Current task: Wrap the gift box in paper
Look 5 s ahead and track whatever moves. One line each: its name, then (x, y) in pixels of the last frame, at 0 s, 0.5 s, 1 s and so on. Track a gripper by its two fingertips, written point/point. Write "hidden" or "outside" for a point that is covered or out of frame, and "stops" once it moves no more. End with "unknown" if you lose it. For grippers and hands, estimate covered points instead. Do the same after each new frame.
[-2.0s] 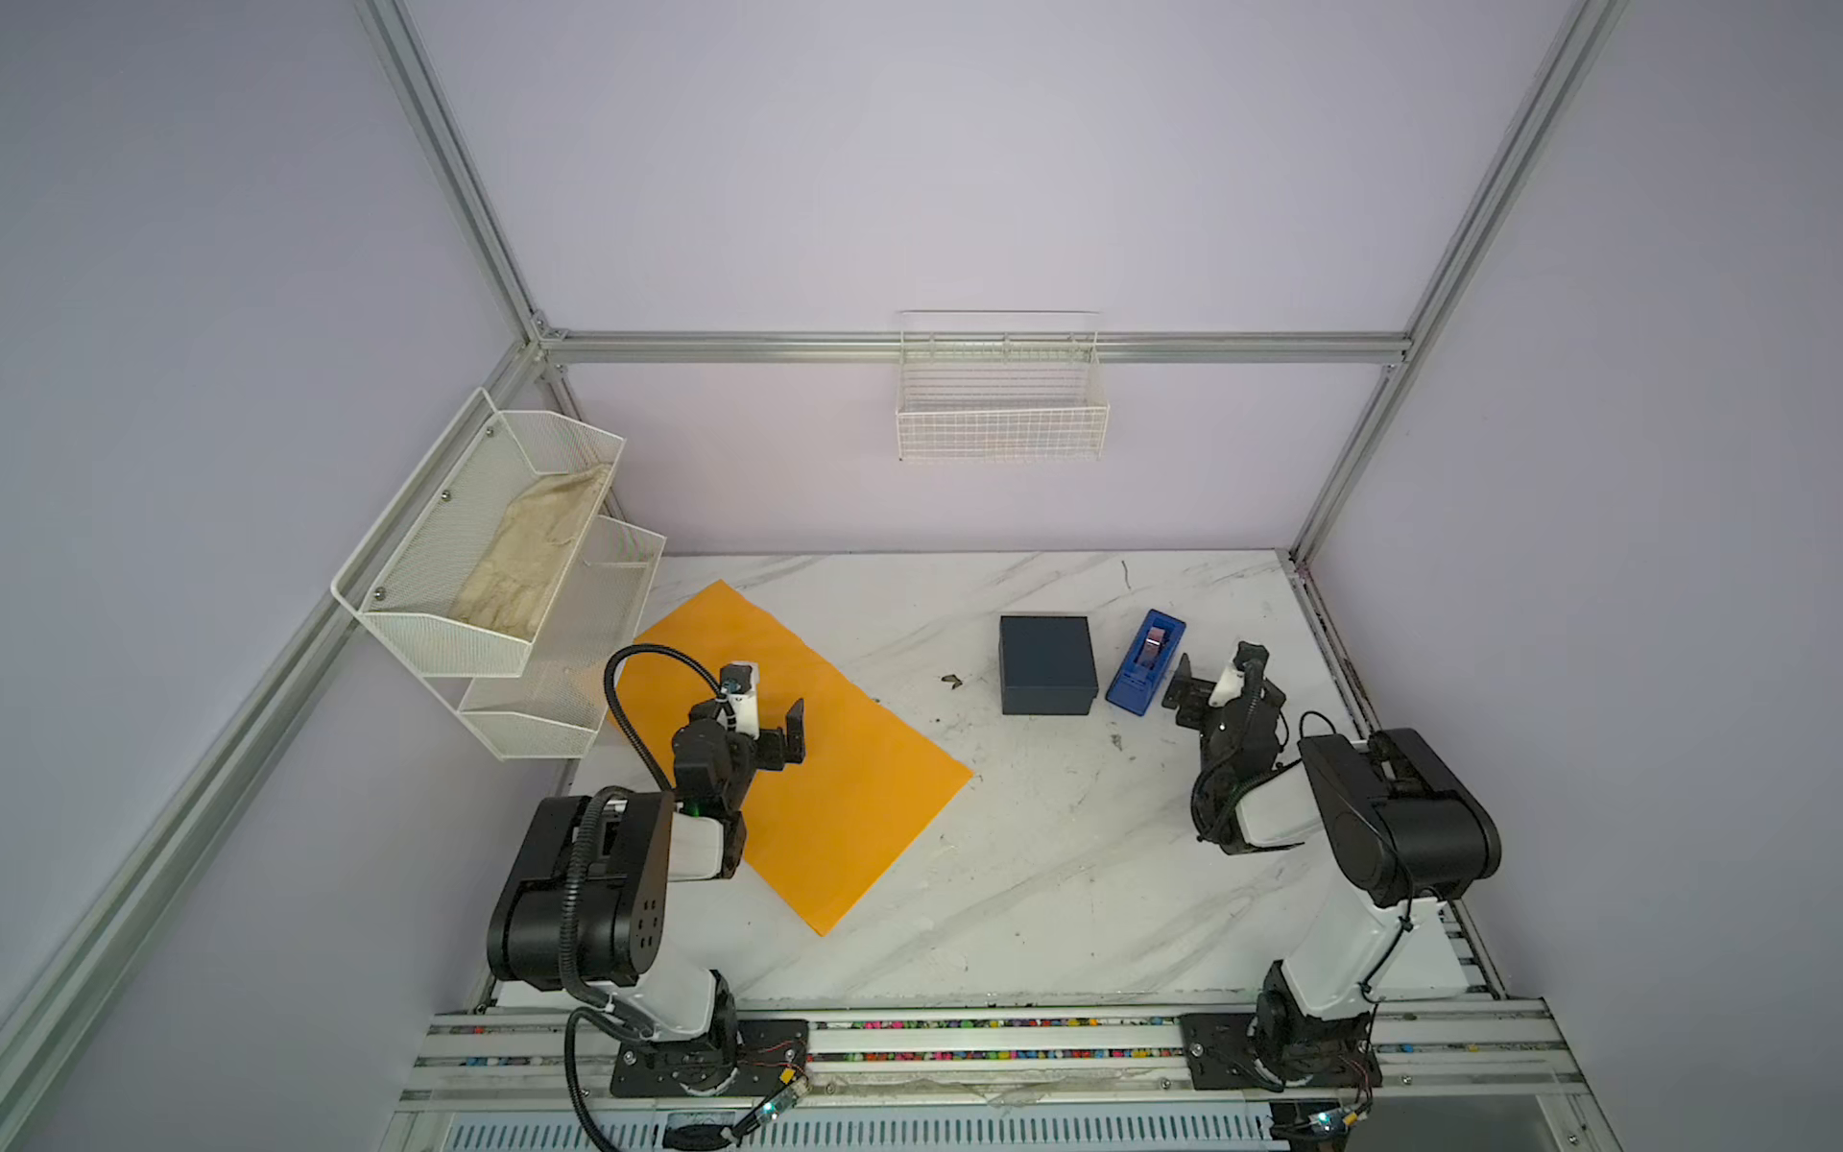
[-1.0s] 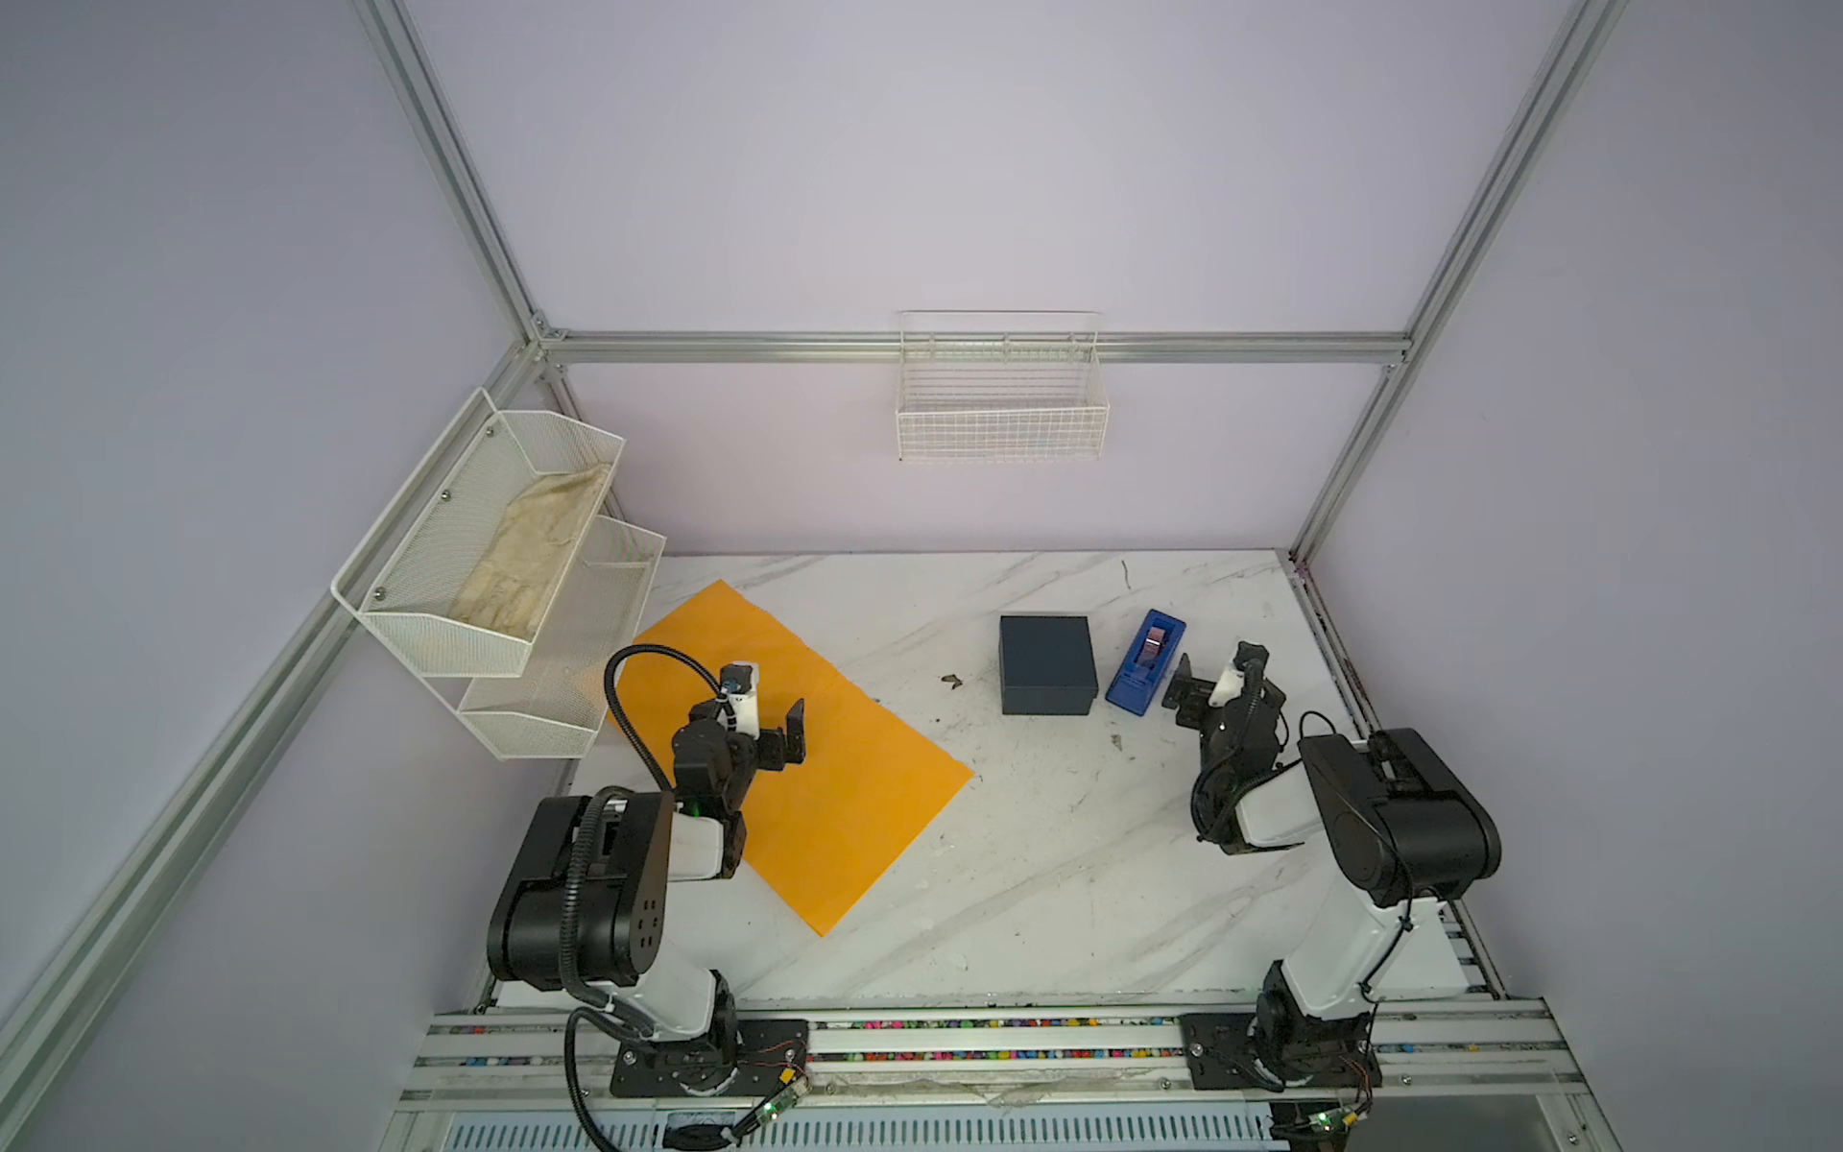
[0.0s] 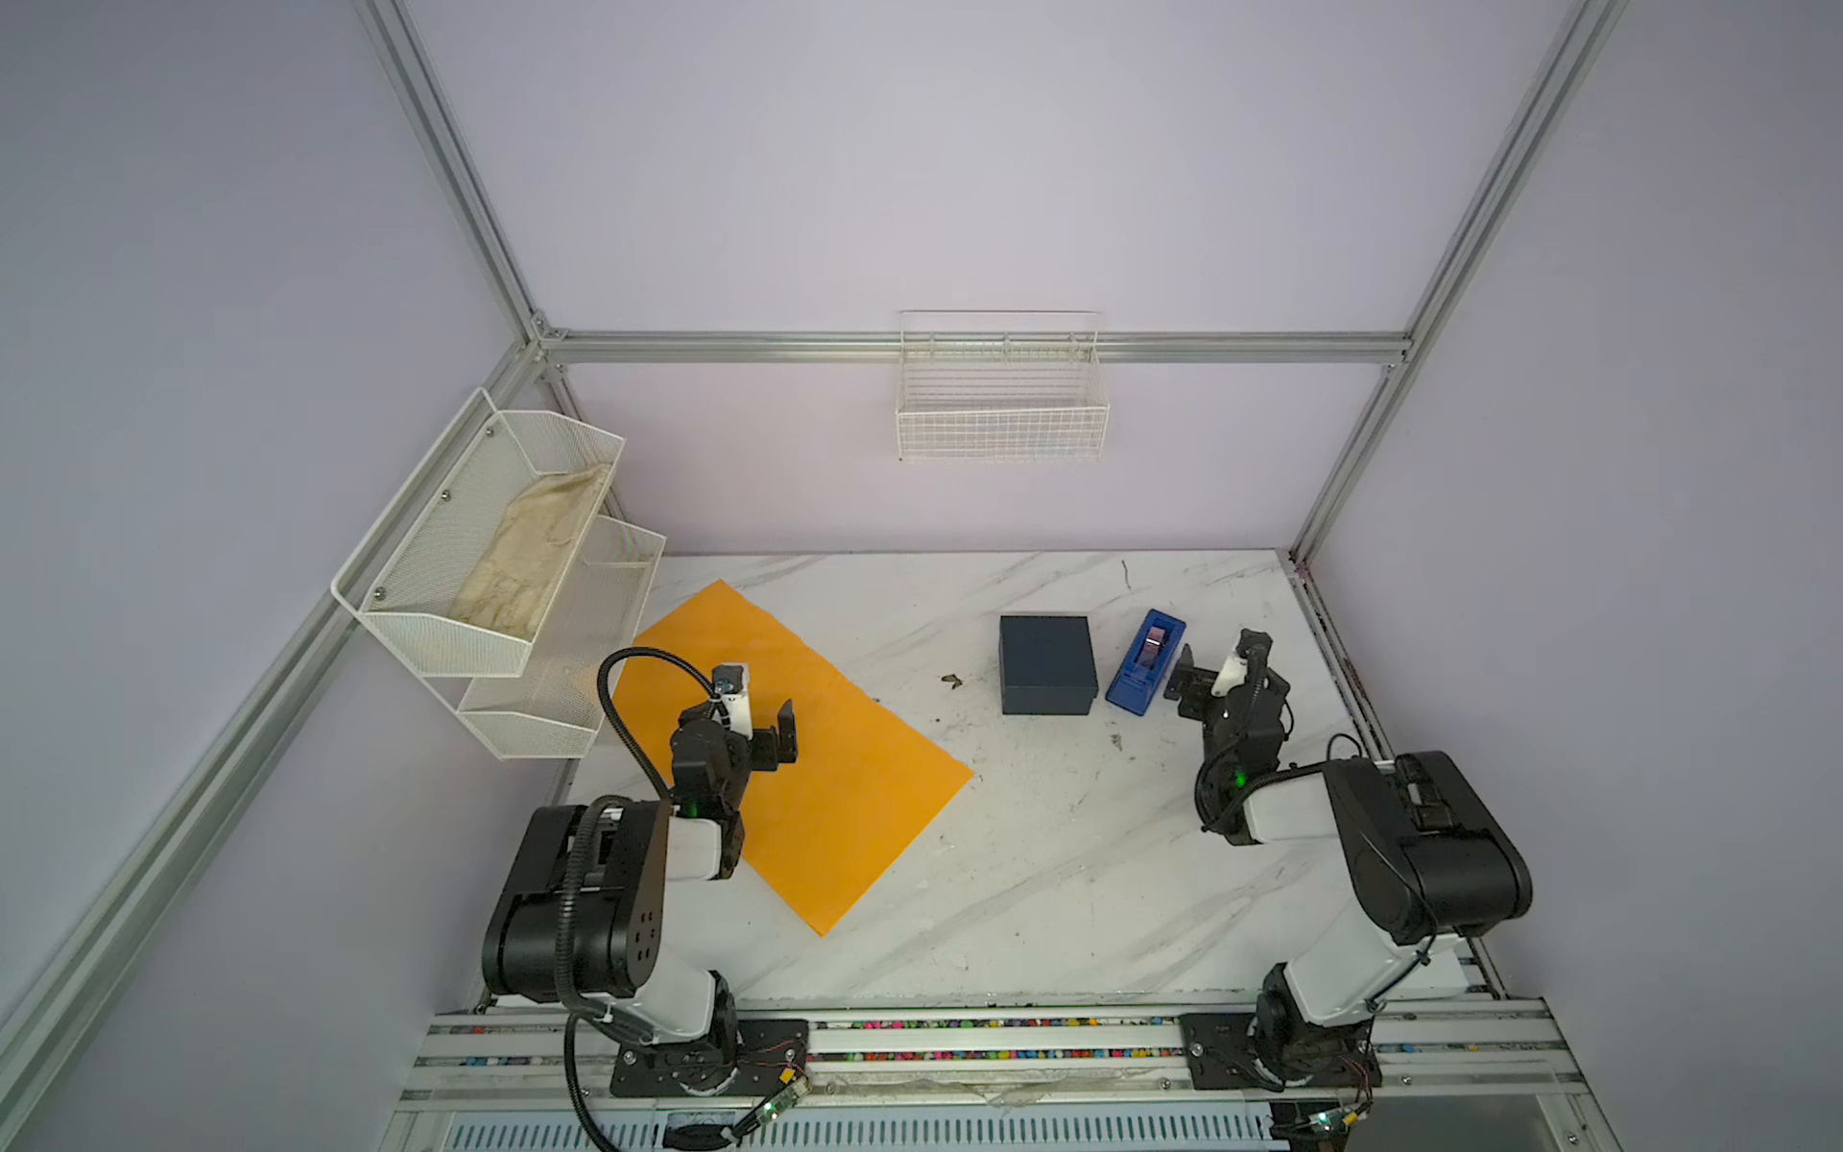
orange wrapping paper: (778, 743) (778, 743) (778, 743) (787, 748) (839, 761) (871, 776) (874, 781) (884, 787) (895, 793) (911, 804) (930, 819)
robot's left gripper: (719, 699)/(788, 703) (693, 686)/(765, 670) (770, 744)/(817, 720) (811, 815)/(861, 793) (914, 835)/(964, 818) (1012, 840)/(1057, 825) (848, 737)/(893, 715) (797, 771)/(842, 748) (815, 803)/(859, 780) (863, 848)/(911, 826) (880, 853)/(926, 828)
robot's right gripper: (1186, 648)/(1254, 661) (1097, 618)/(1149, 625) (943, 744)/(984, 746) (954, 751)/(996, 760) (1034, 737)/(1076, 756) (1068, 754)/(1108, 778) (953, 802)/(992, 813) (1025, 805)/(1066, 822) (1079, 776)/(1121, 797) (1088, 772)/(1132, 793) (1083, 756)/(1126, 773)

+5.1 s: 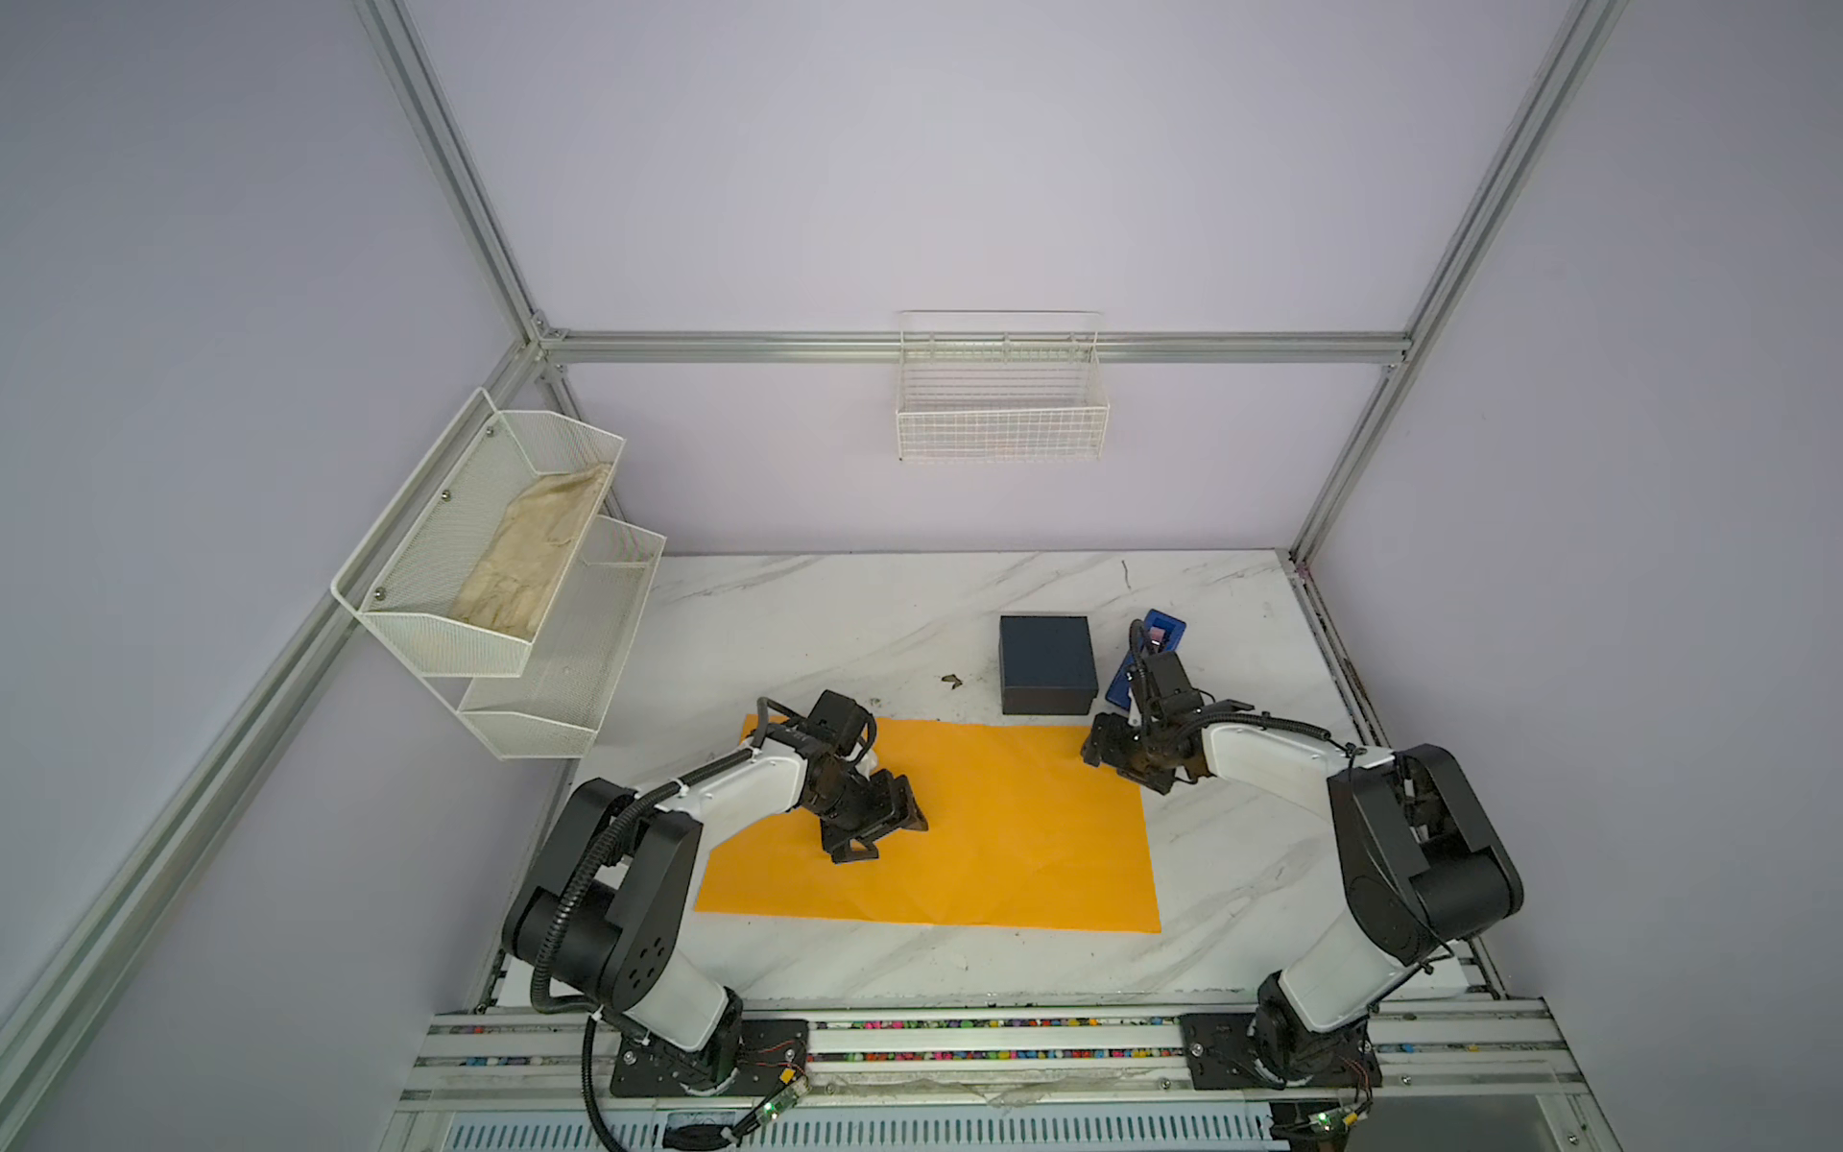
dark blue gift box: (1048, 662) (1048, 662) (1048, 662) (1048, 662) (1048, 662) (1048, 662) (1048, 662) (1048, 662) (1048, 662) (1017, 666) (961, 674)
robot's left gripper: (880, 853)/(926, 828) (840, 837)/(891, 816) (824, 849)/(876, 830) (844, 863)/(895, 843) (854, 882)/(905, 862) (850, 894)/(901, 873) (847, 828)/(898, 815) (852, 842)/(903, 830) (851, 850)/(903, 836) (856, 759)/(907, 745) (843, 718)/(890, 700)
robot's right gripper: (1086, 750)/(1129, 767) (1089, 740)/(1129, 758) (1071, 756)/(1109, 772) (1081, 739)/(1120, 754) (1090, 724)/(1131, 739) (1084, 651)/(1125, 666) (1073, 630)/(1112, 645) (1073, 625)/(1112, 641) (1059, 634)/(1097, 649) (1042, 645)/(1076, 659) (949, 659)/(980, 672)

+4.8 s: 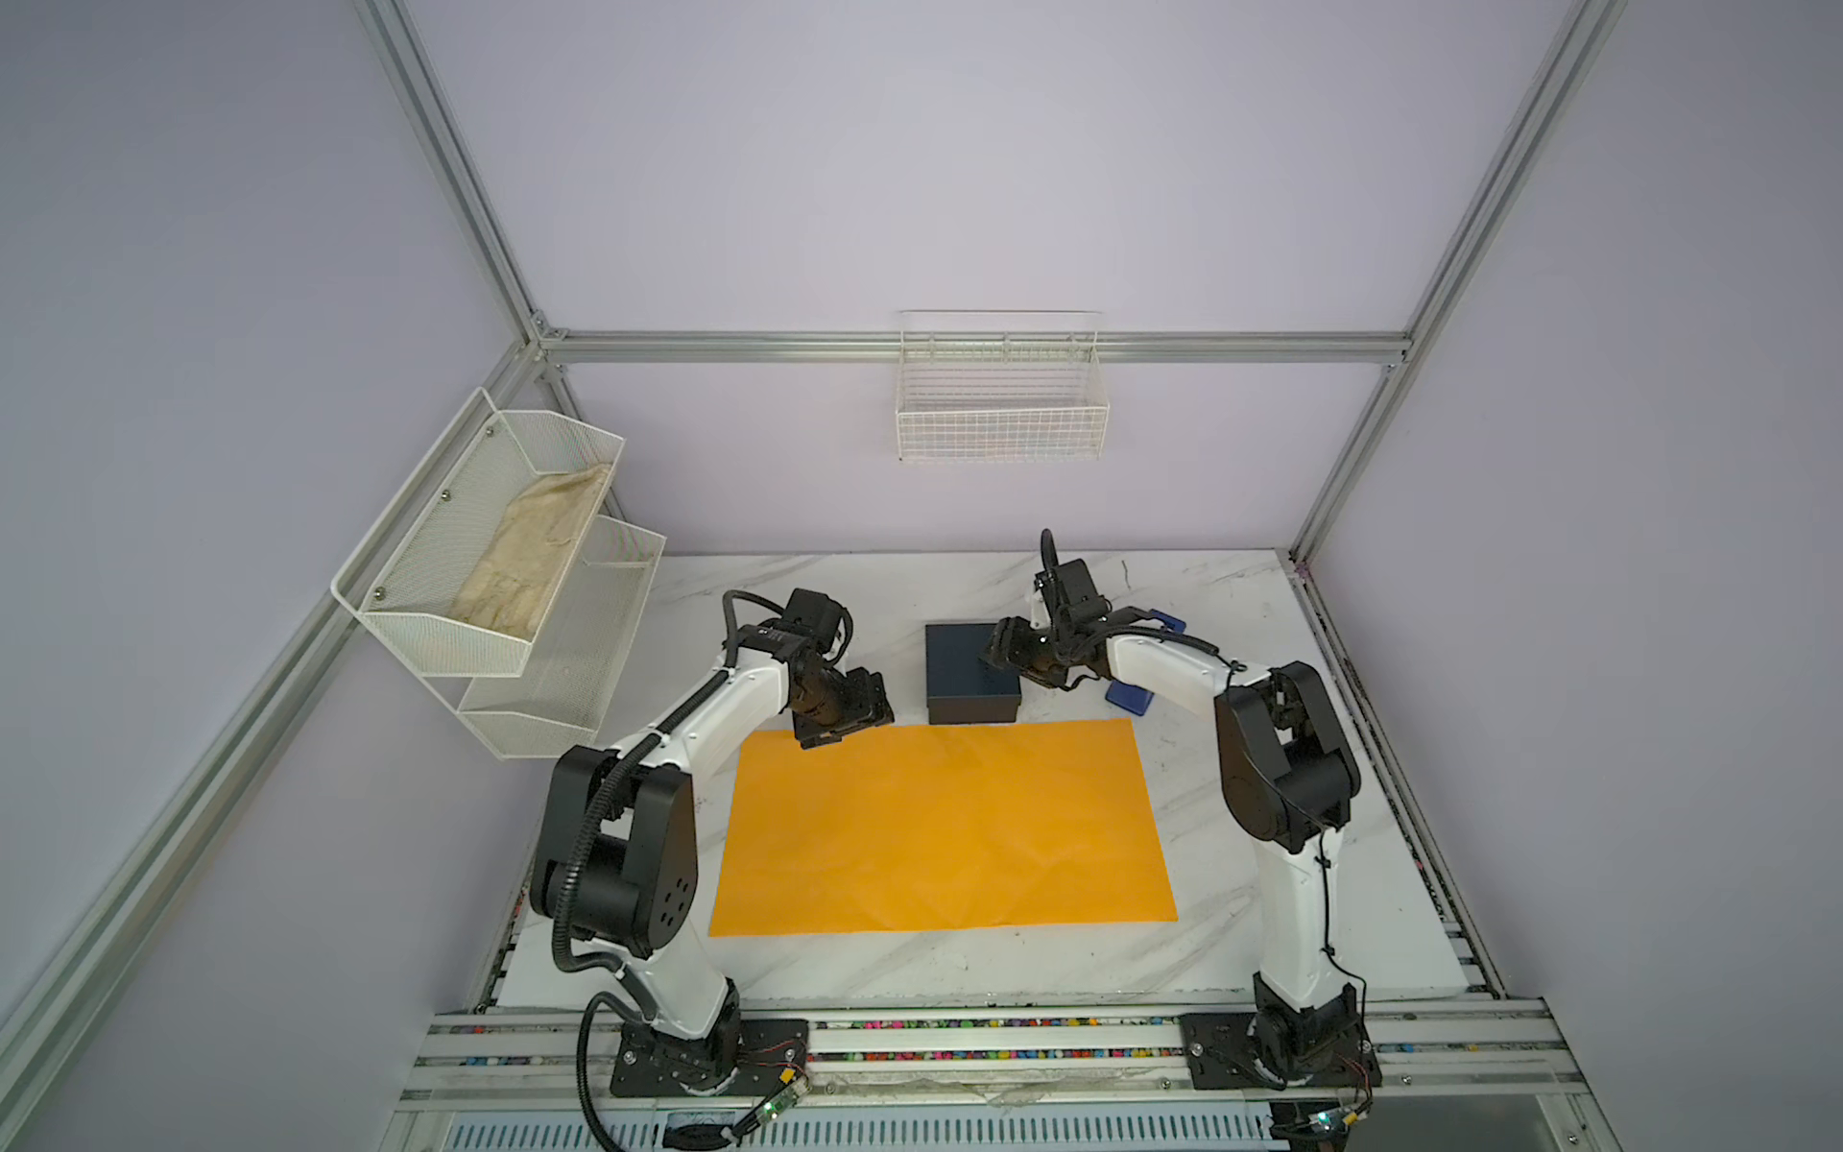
robot's left gripper: (844, 735)/(893, 718) (855, 699)/(898, 681) (862, 697)/(903, 678) (873, 687)/(920, 662) (891, 688)/(933, 659) (903, 696)/(940, 665) (896, 697)/(933, 667) (900, 699)/(936, 667) (904, 694)/(939, 661) (926, 697)/(957, 668) (928, 689)/(953, 663)

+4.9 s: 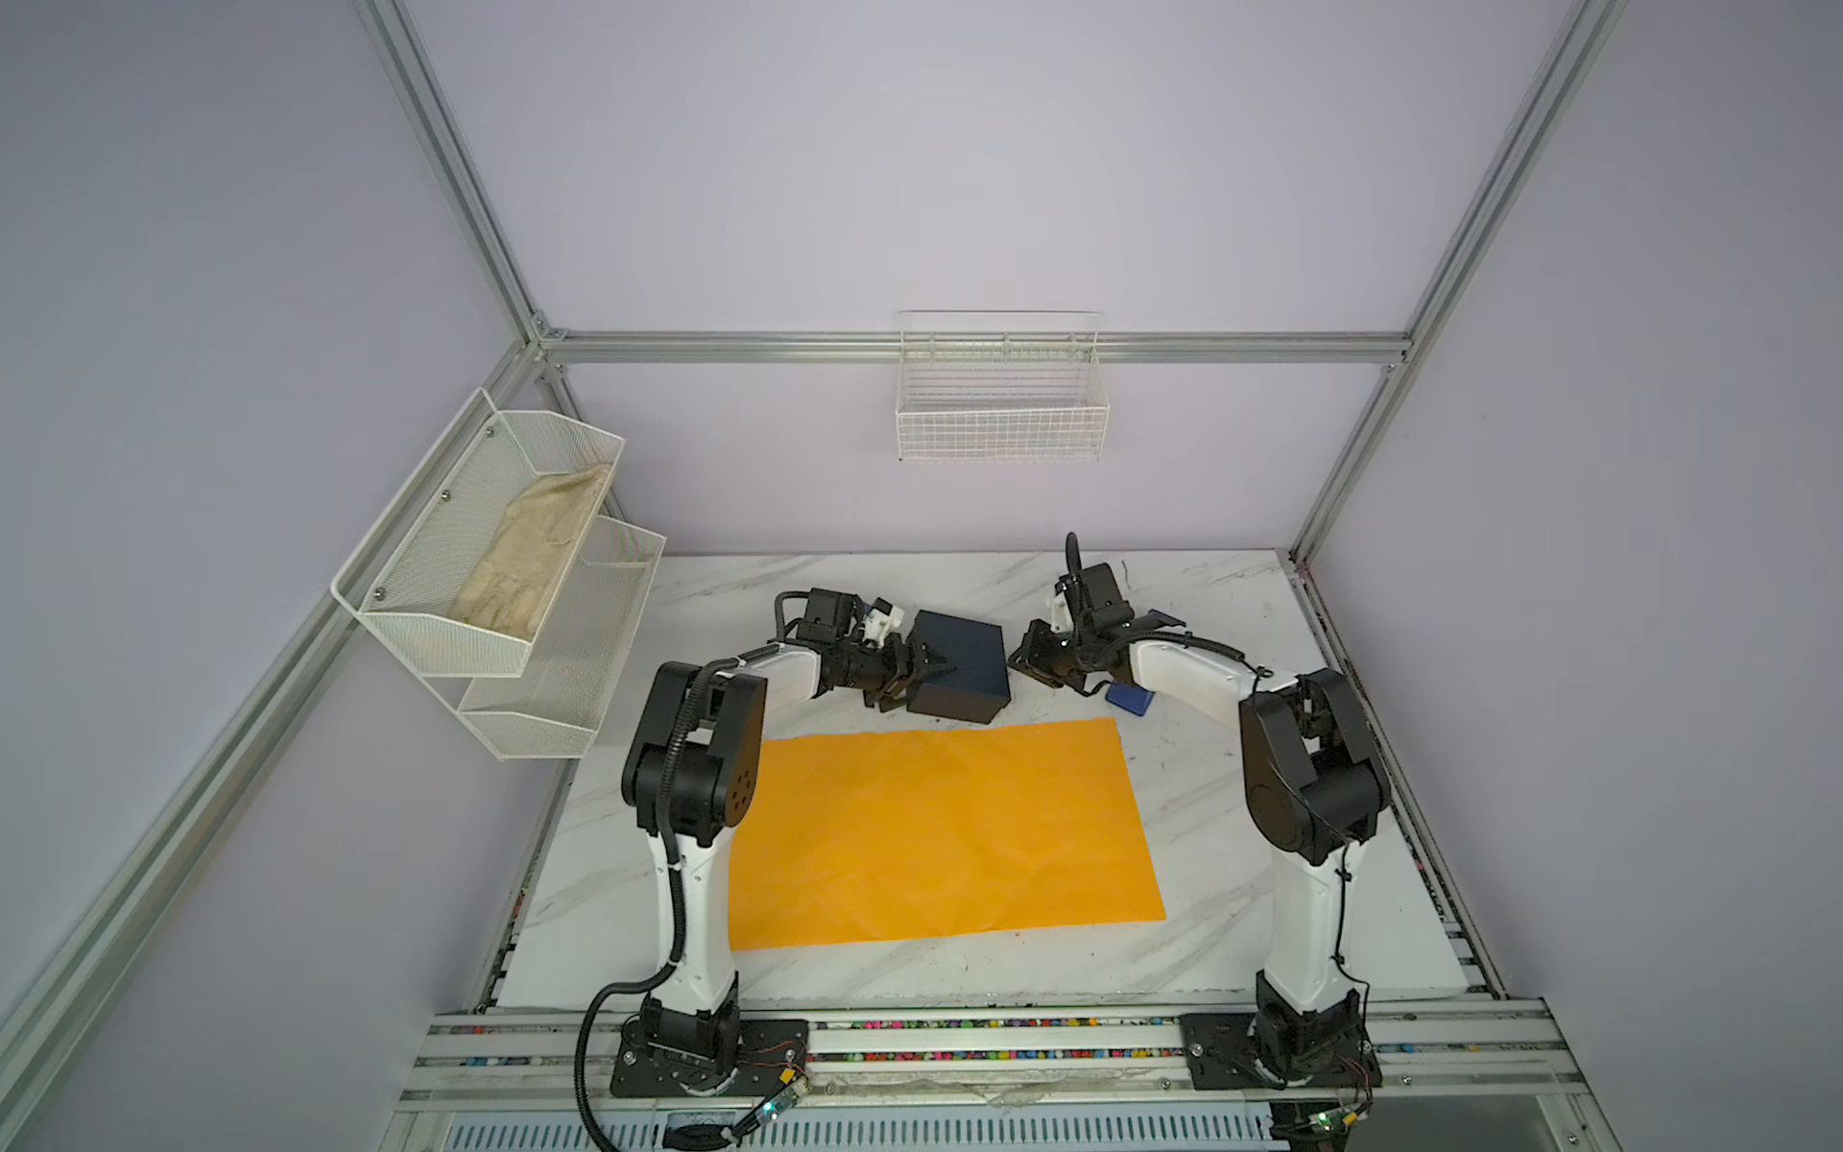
dark blue gift box: (959, 665) (942, 684) (941, 752) (938, 804) stops
robot's left gripper: (930, 688)/(955, 663) (916, 682)/(941, 657) (914, 793)/(944, 768) (909, 830)/(943, 804) (863, 836)/(921, 809) (862, 818)/(922, 794) (880, 813)/(933, 791) (864, 812)/(919, 791) (925, 787)/(952, 780) (936, 817)/(956, 812) (936, 817)/(955, 813)
robot's right gripper: (1009, 660)/(1017, 664) (1043, 634)/(1052, 639) (1054, 659)/(1064, 665) (1055, 661)/(1065, 667) (1040, 682)/(1053, 688) (992, 745)/(1017, 754) (952, 768)/(980, 779) (973, 758)/(1001, 769) (1106, 754)/(1130, 773) (1112, 775)/(1137, 793) (1089, 803)/(1110, 822)

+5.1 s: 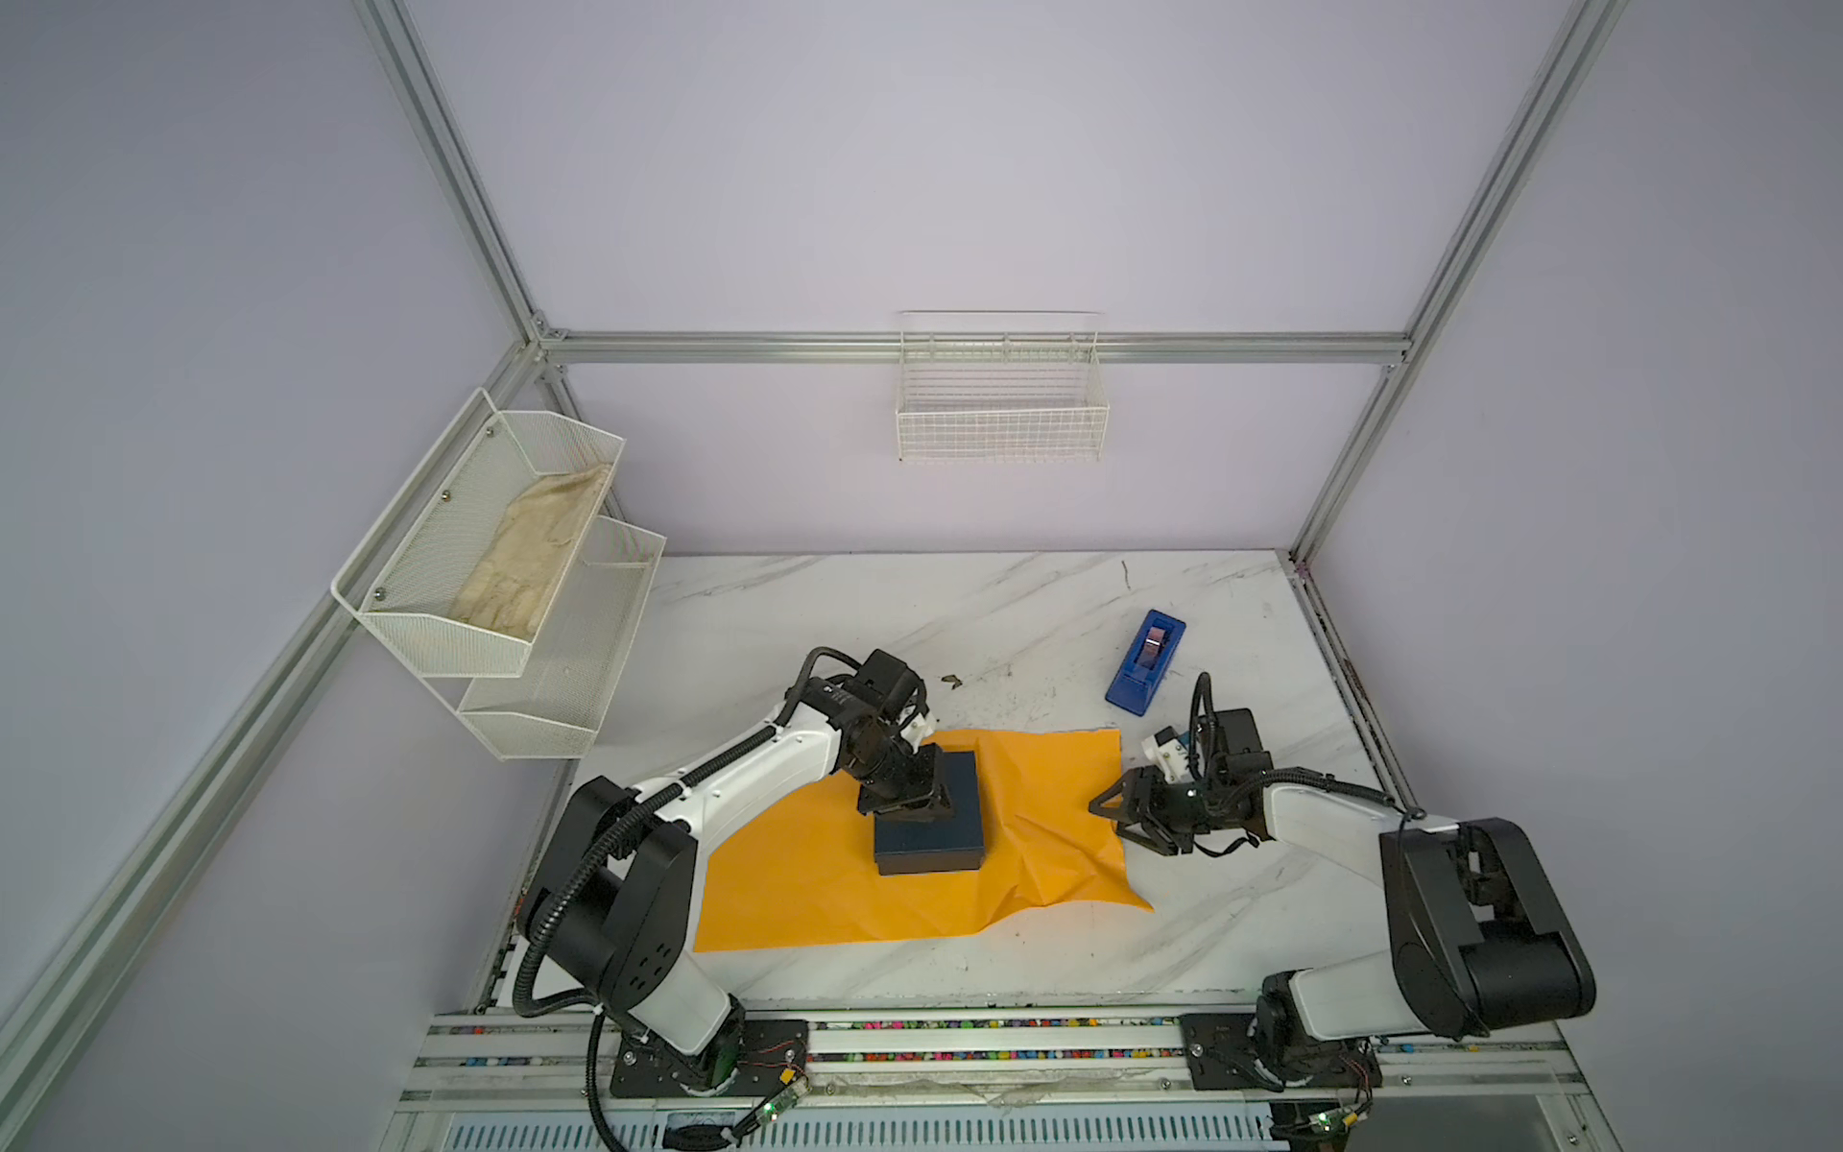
orange wrapping paper: (927, 832) (927, 832) (927, 832) (927, 832) (927, 832) (921, 832) (886, 832) (878, 832) stops
robot's left gripper: (936, 817)/(955, 813) (936, 817)/(954, 813) (936, 817)/(951, 814) (936, 817)/(951, 814) (936, 817)/(951, 814) (929, 808)/(956, 802) (970, 727)/(1009, 715) (951, 741)/(988, 734) (952, 746)/(966, 744) (945, 743)/(963, 740) (936, 741)/(938, 741)
robot's right gripper: (1091, 807)/(1113, 828) (1102, 829)/(1125, 850) (1107, 811)/(1123, 824) (1114, 797)/(1120, 801) (1116, 818)/(1121, 822) (1098, 784)/(1099, 784) (999, 777)/(1000, 777) (968, 795)/(968, 795) (961, 798)/(962, 798) (953, 803)/(954, 803) (943, 793)/(955, 795)

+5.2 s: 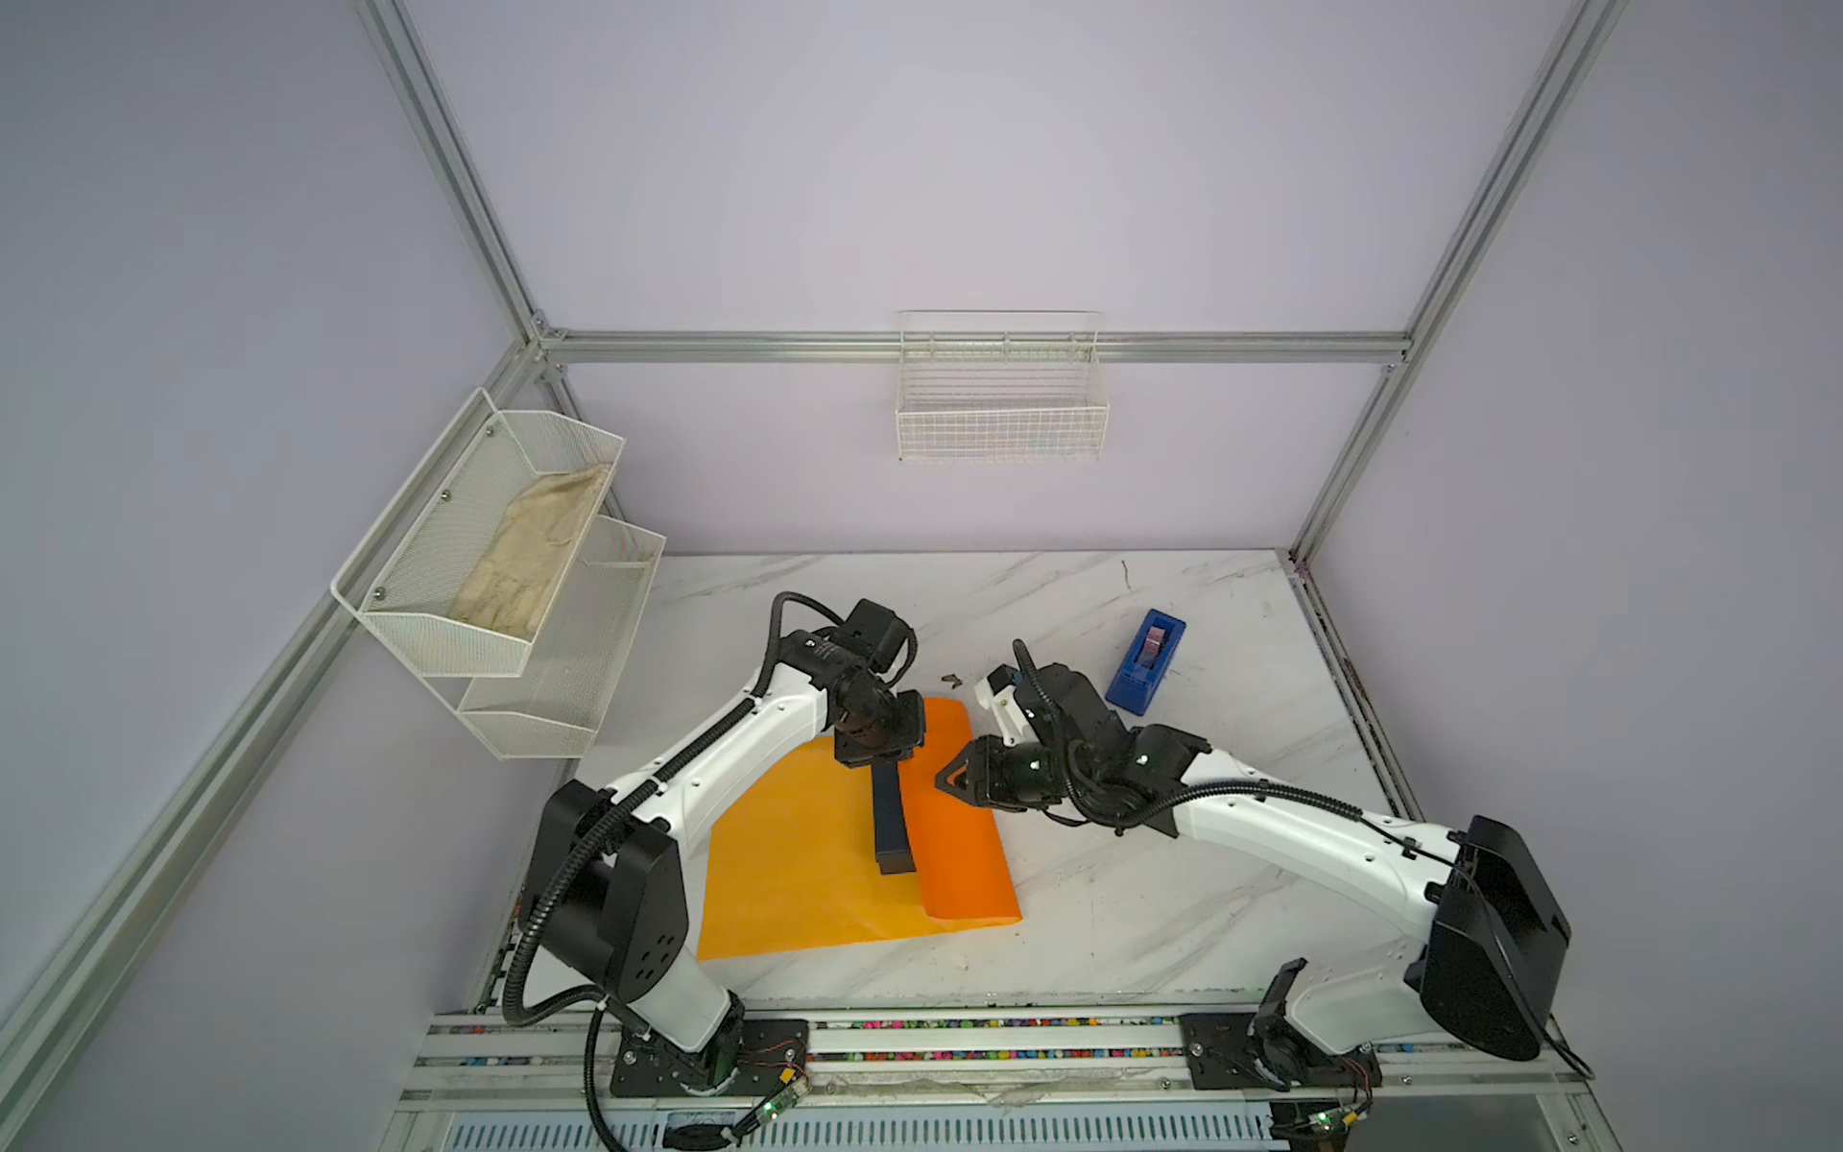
orange wrapping paper: (867, 829) (863, 829) (861, 829) (861, 829) (883, 817) (920, 806) (957, 801) (979, 797) stops
dark blue gift box: (927, 809) (927, 809) hidden hidden hidden hidden hidden (982, 775) stops
robot's left gripper: (911, 753)/(913, 753) (887, 768)/(888, 767) (863, 776)/(890, 771) (860, 824)/(888, 813) (895, 798)/(900, 796) (928, 770)/(929, 769) (911, 769)/(912, 768) (916, 760)/(917, 759) stops
robot's right gripper: (936, 783)/(954, 786) (923, 808)/(938, 811) (919, 815)/(932, 817) (917, 815)/(930, 817) (924, 812)/(937, 814) (1006, 740)/(1018, 745) (1017, 741)/(1029, 747) (1019, 748)/(1033, 753) (1138, 725)/(1175, 741) (1147, 733)/(1188, 754) (1146, 740)/(1166, 750)

